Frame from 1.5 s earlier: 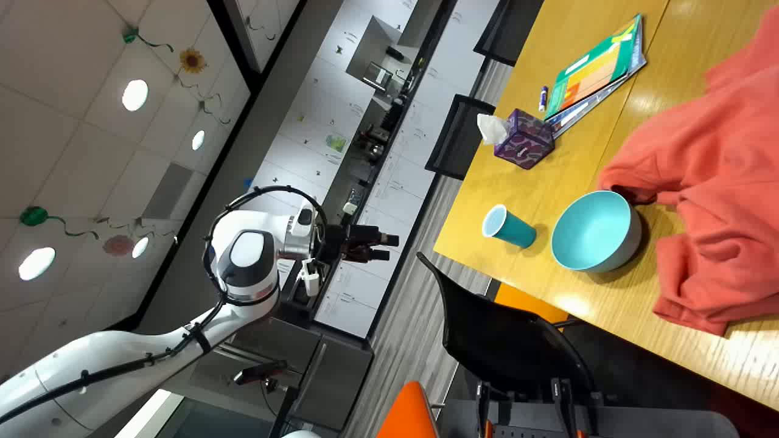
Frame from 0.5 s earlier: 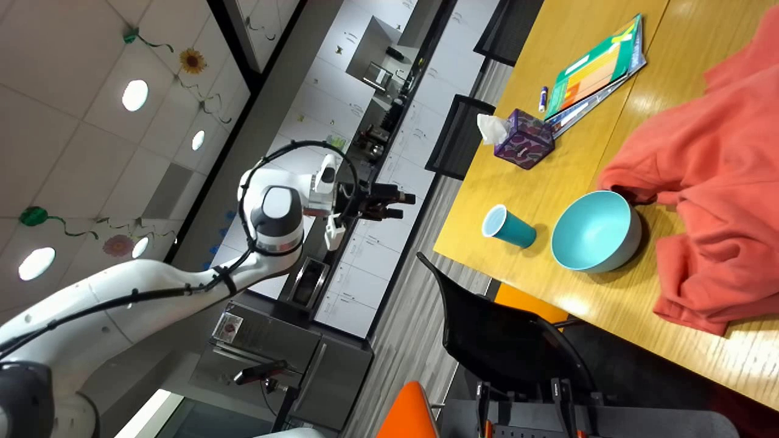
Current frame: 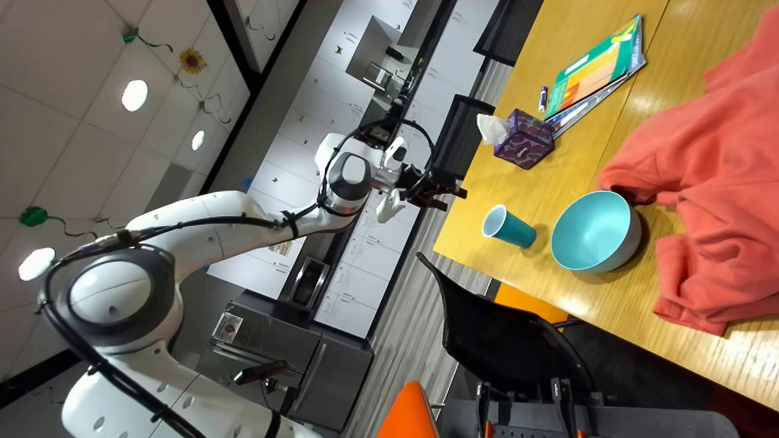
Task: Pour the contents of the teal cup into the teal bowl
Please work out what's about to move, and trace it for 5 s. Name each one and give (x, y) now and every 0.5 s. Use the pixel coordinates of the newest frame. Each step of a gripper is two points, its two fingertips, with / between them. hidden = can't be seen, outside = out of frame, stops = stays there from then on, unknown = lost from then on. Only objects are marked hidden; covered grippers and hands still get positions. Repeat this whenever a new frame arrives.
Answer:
teal cup: (509, 226) (509, 226) (509, 226) (509, 226) (509, 226) (508, 225) (504, 220) (496, 205) (491, 195) (504, 194) (532, 190)
gripper: (465, 194)/(447, 207) (478, 200)/(459, 212) (493, 205)/(472, 214) (513, 204)/(490, 211) (523, 211)/(506, 216) (517, 214)/(514, 215) (504, 212)/(503, 212) (482, 197)/(481, 197) (482, 188)/(481, 188) (491, 186)/(490, 186) (521, 183)/(521, 184)

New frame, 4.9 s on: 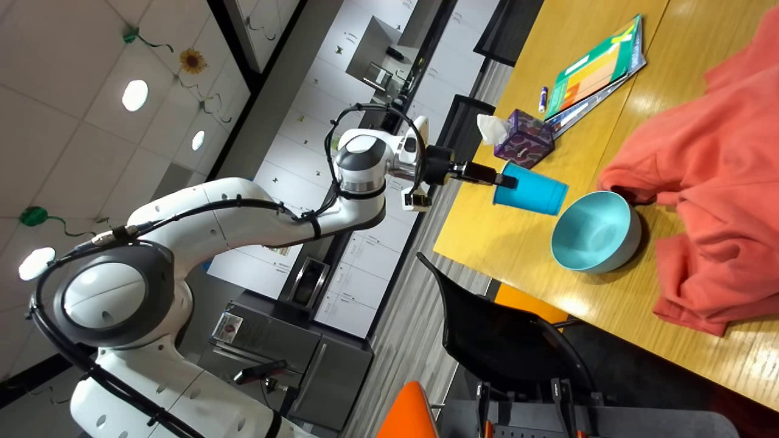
teal cup: (529, 190) (540, 192) (551, 195) (561, 198) (565, 206) (569, 215) (575, 220) (584, 218) (579, 215) (571, 208) (562, 200)
gripper: (515, 183)/(515, 183) (528, 185)/(529, 186) (535, 187)/(536, 188) (536, 187)/(537, 188) (545, 198)/(546, 199) (544, 211)/(545, 212) (546, 210)/(547, 211) (555, 208)/(557, 209) (550, 205)/(552, 206) (541, 198)/(544, 199) (535, 190)/(538, 192)

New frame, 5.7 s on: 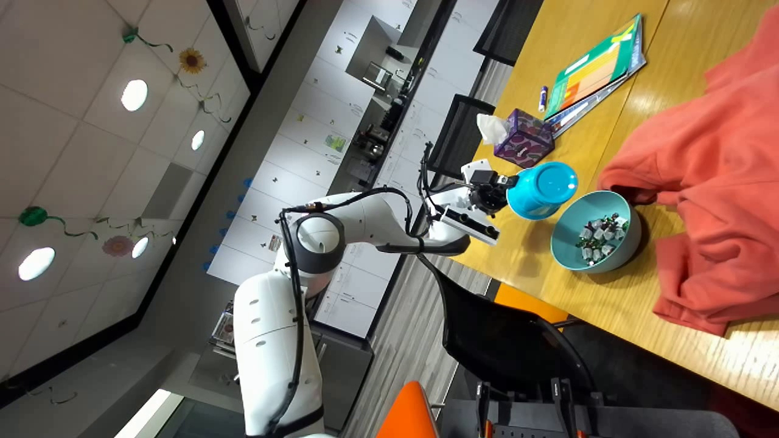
teal cup: (543, 191) (504, 183) (489, 187) (479, 193) (481, 199) (493, 214) (505, 225) (508, 225) (515, 223) (523, 221) (525, 218)
gripper: (518, 181)/(521, 183) (479, 174)/(481, 175) (460, 181)/(462, 181) (462, 188)/(462, 189) (469, 189)/(469, 190) (492, 208)/(491, 209) (507, 214)/(505, 215) (508, 213)/(507, 214) (515, 209)/(510, 213) (513, 200)/(496, 216) (491, 193)/(472, 215)

